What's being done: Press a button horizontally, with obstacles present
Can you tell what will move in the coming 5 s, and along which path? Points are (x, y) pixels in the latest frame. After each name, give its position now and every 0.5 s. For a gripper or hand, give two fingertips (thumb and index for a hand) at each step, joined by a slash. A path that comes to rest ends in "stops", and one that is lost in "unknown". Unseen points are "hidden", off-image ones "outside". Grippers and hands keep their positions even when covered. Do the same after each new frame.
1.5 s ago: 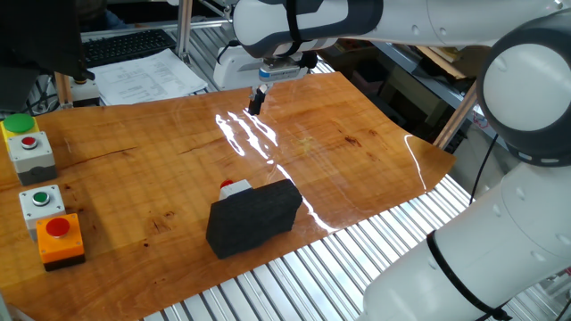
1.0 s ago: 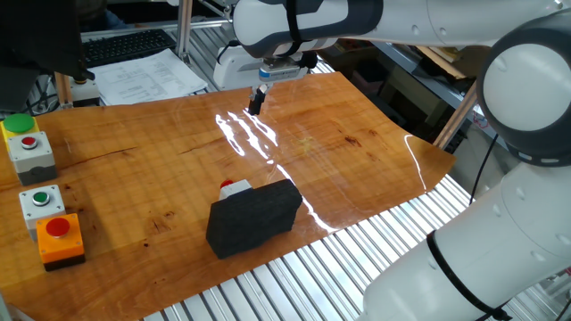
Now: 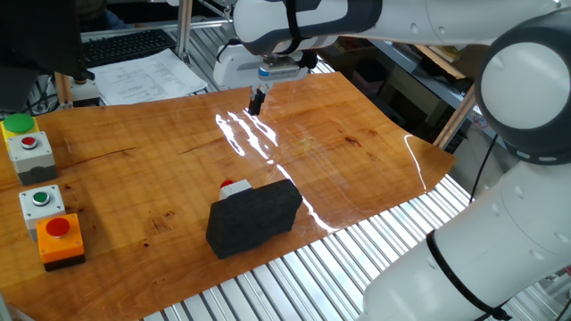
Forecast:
robot gripper: (251, 113)/(256, 114) (246, 112)/(251, 113) (241, 110)/(246, 111) (236, 109)/(242, 110) (235, 109)/(241, 110) (234, 109)/(240, 110) (231, 113)/(237, 114) (225, 123)/(230, 124) (218, 133)/(224, 133) (215, 145)/(219, 144) (214, 152)/(219, 152)
human hand: outside outside outside outside outside outside outside outside (177, 178)/(194, 177) (219, 187)/(242, 185) (233, 196)/(265, 198)

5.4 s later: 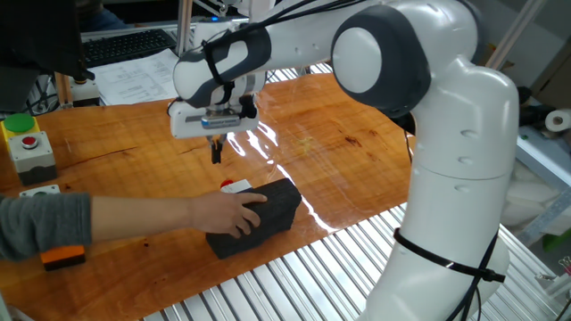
robot gripper: (214, 163)/(219, 163) (214, 168)/(219, 168) (216, 172)/(221, 171) (218, 174)/(223, 173) (219, 175)/(224, 175) (220, 178)/(225, 177) (220, 180)/(226, 179) (222, 182)/(226, 181) stops

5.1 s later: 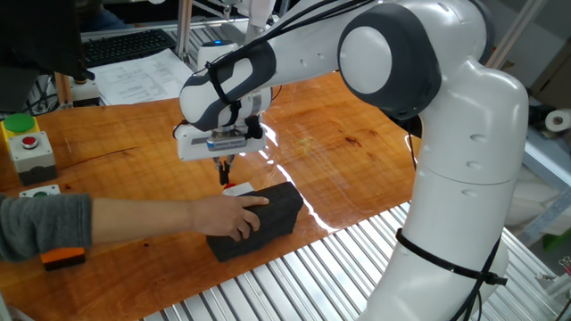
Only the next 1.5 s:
robot gripper: (222, 185)/(227, 184) (213, 165)/(218, 165) (211, 150)/(216, 150) (214, 132)/(219, 133)

